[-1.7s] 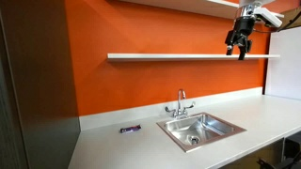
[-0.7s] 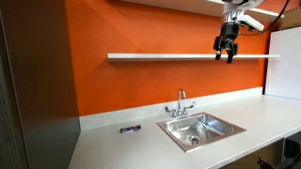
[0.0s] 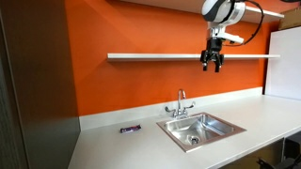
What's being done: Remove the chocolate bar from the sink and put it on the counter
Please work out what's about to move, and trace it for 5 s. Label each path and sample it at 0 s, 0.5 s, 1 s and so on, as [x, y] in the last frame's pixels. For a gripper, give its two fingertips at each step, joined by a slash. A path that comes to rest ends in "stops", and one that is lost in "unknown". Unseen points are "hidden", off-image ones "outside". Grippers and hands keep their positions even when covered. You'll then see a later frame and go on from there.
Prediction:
gripper: [216, 73]/[206, 71] [209, 82]/[198, 82] [204, 88]/[192, 87] [202, 97]/[189, 98] [201, 107]/[188, 108] [199, 116]/[186, 117] [198, 124]/[185, 124] [197, 130]/[184, 131] [198, 134]/[185, 134] [198, 133]/[185, 134] [200, 136]/[187, 136]

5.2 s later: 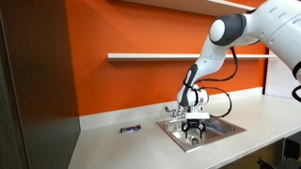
dark-wrapped chocolate bar: [197, 146] [197, 146] [197, 146] [196, 146] [196, 146] [196, 146] [195, 142] [194, 136] [193, 128] [191, 124] [185, 124]
gripper: [201, 138]/[187, 138] [201, 141]/[188, 141] [202, 143]/[189, 143] [202, 144]/[189, 144] [198, 147]/[193, 146] [198, 146]/[193, 146] [197, 142]/[193, 142] [197, 136]/[192, 135] [195, 128]/[190, 128] [194, 125]/[189, 125] [187, 123]/[182, 123]

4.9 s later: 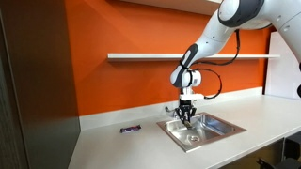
dark-wrapped chocolate bar: [187, 123] [179, 125] [171, 127] [165, 133] [162, 138] [160, 141] stops
gripper: [189, 123]/[184, 124] [181, 123]/[176, 124] [172, 126]/[168, 127] [166, 132]/[162, 134] [162, 137]/[158, 139] [160, 140]/[157, 142] [161, 140]/[155, 143] [163, 136]/[153, 140] [165, 130]/[155, 134] [168, 126]/[158, 130] [178, 128]/[166, 132]

